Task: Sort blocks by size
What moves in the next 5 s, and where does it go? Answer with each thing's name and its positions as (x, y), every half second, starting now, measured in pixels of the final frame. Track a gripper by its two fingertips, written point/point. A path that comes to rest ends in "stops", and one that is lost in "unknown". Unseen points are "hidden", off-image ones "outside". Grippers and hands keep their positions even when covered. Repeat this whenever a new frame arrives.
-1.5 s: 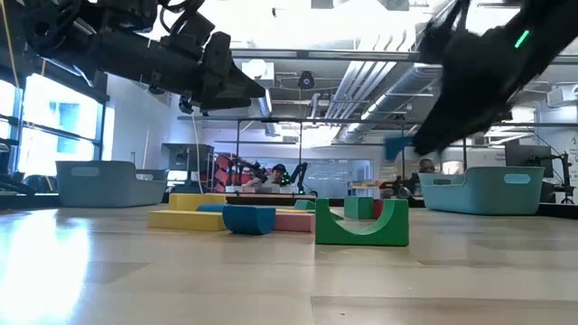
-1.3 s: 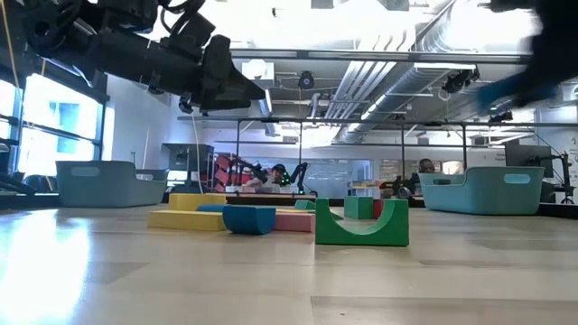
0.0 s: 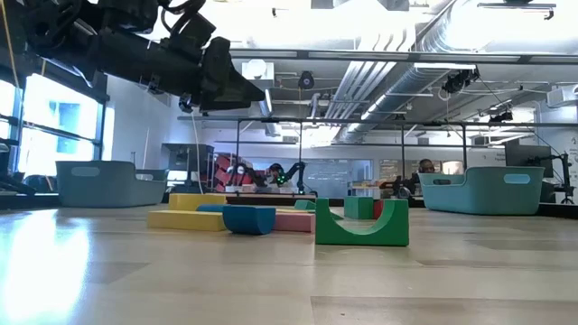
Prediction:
robot's left gripper: (252, 103)/(264, 97) (252, 103)/(264, 96) (252, 102)/(264, 96) (252, 103)/(264, 96) (252, 103)/(264, 96) (252, 103)/(264, 96) (252, 102)/(264, 95) (256, 91)/(268, 81) (273, 61)/(285, 59) (257, 109)/(260, 104) (182, 206)/(155, 214)
robot's right gripper: outside outside outside outside outside outside outside (492, 40)/(496, 45) (353, 121)/(358, 113) (365, 147)/(366, 136) (367, 143)/(367, 133)

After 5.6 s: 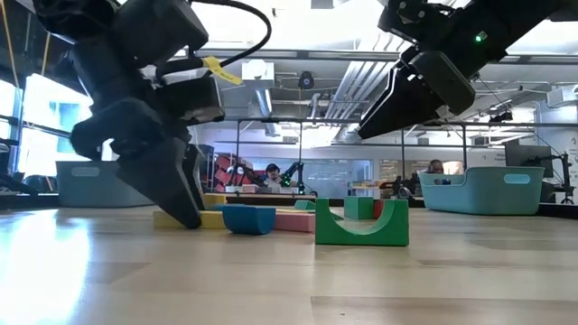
flat yellow block: (191, 219) (81, 157) hidden hidden hidden hidden hidden hidden hidden hidden hidden
robot's left gripper: (185, 244)/(177, 248) (75, 162)/(69, 161) outside outside outside (78, 79)/(75, 56) (218, 132)/(227, 132) (194, 172)/(190, 177) (173, 188)/(178, 195) (204, 153)/(208, 157) (252, 134)/(253, 134)
robot's right gripper: (360, 136)/(361, 128) (358, 134)/(358, 125) (357, 133)/(357, 123) (357, 132)/(356, 123) (356, 132)/(355, 122) (355, 130)/(354, 121) (328, 145)/(329, 136) (315, 145)/(321, 143) (312, 140)/(319, 139) (310, 139)/(316, 139) (316, 127)/(324, 124)

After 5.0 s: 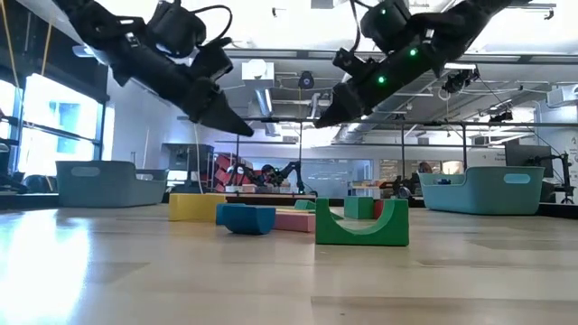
green triangular block: (315, 210) (315, 210) (315, 210) (315, 210) (315, 210) (314, 210) (285, 167) (211, 105) hidden hidden hidden
robot's left gripper: (252, 134)/(253, 134) (259, 122)/(260, 120) (275, 142)/(274, 142) (286, 134)/(293, 131) (299, 181)/(316, 182) (302, 217)/(315, 217) (290, 197)/(294, 198) (177, 110)/(182, 111) (113, 162)/(118, 165) (106, 175)/(114, 180) (131, 152)/(142, 157)
robot's right gripper: (316, 127)/(324, 124) (321, 109)/(330, 106) (316, 115)/(321, 115) (322, 108)/(322, 114) (352, 96)/(353, 95) (363, 73)/(365, 76) (371, 63)/(374, 67) stops

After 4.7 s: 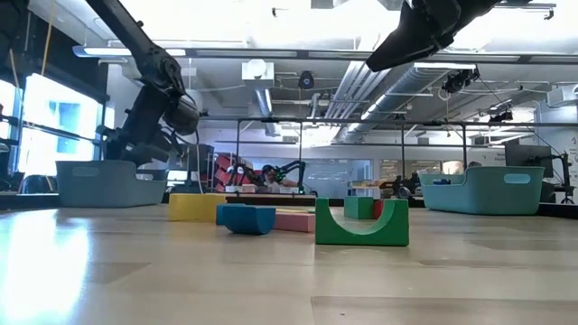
small green block: hidden hidden hidden hidden hidden hidden hidden hidden (261, 137) (268, 123) (270, 120)
robot's left gripper: (106, 175)/(115, 181) (165, 127)/(176, 129) (250, 87)/(258, 80) (270, 91)/(277, 83) (223, 155)/(230, 151) (182, 180)/(194, 179) (183, 215)/(195, 216) (202, 203)/(208, 203) (264, 139)/(266, 137) (264, 140)/(266, 138) (269, 131)/(270, 128)
robot's right gripper: (367, 65)/(371, 69) (368, 67)/(373, 71) (362, 109)/(367, 110) (309, 128)/(314, 131) (289, 174)/(297, 175) (288, 172)/(296, 174) (287, 171)/(293, 172) (279, 158)/(285, 161) (272, 146)/(275, 146) (273, 105)/(271, 112) (271, 107)/(268, 115)

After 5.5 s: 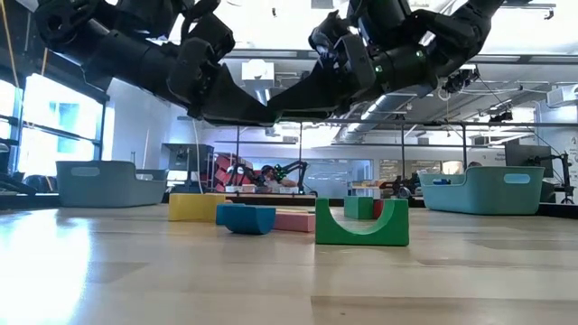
small green block: (271, 116) (351, 139) (446, 157) hidden hidden hidden hidden hidden hidden hidden hidden
green arch block: (362, 223) (362, 223) (362, 223) (362, 223) (362, 223) (362, 223) (362, 223) (359, 222) (348, 221) (348, 227) (348, 227)
robot's left gripper: (274, 121)/(274, 118) (276, 121)/(277, 114) (281, 106)/(283, 100) (280, 110)/(283, 105) (278, 116)/(281, 109) (279, 114)/(283, 106) (278, 115)/(282, 107) (278, 92)/(283, 86) (265, 58)/(274, 38) (293, 77)/(311, 57) (329, 75)/(352, 57)
robot's right gripper: (268, 107)/(266, 112) (358, 134)/(361, 135) (459, 179)/(463, 177) (479, 202)/(483, 198) (470, 182)/(477, 174) (426, 109)/(432, 108) (381, 109)/(372, 121) (416, 179)/(382, 186) (406, 224)/(360, 218) (415, 236)/(369, 223) (387, 205)/(350, 196)

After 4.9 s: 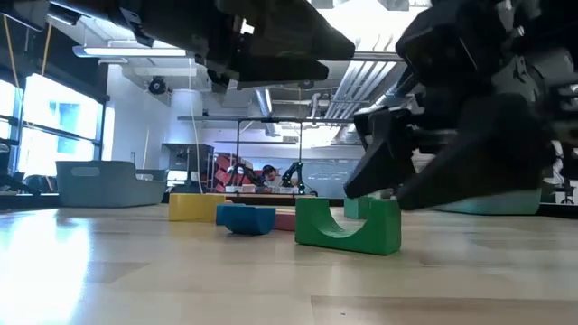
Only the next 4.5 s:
green arch block: (348, 227) (350, 227) (349, 210) (358, 165) (575, 79) hidden hidden hidden hidden hidden
robot's left gripper: (329, 72)/(352, 53) (329, 77)/(352, 59) (328, 76)/(351, 55) (327, 77)/(350, 57) (326, 82)/(347, 66) (326, 84)/(348, 68) (326, 84)/(349, 68) (327, 85)/(349, 69) (325, 71)/(345, 52) (224, 45)/(230, 22)
robot's right gripper: (398, 208)/(349, 197) (386, 202)/(370, 199) (396, 222)/(359, 213) (386, 161)/(379, 161) outside outside outside outside outside (441, 88)/(420, 104)

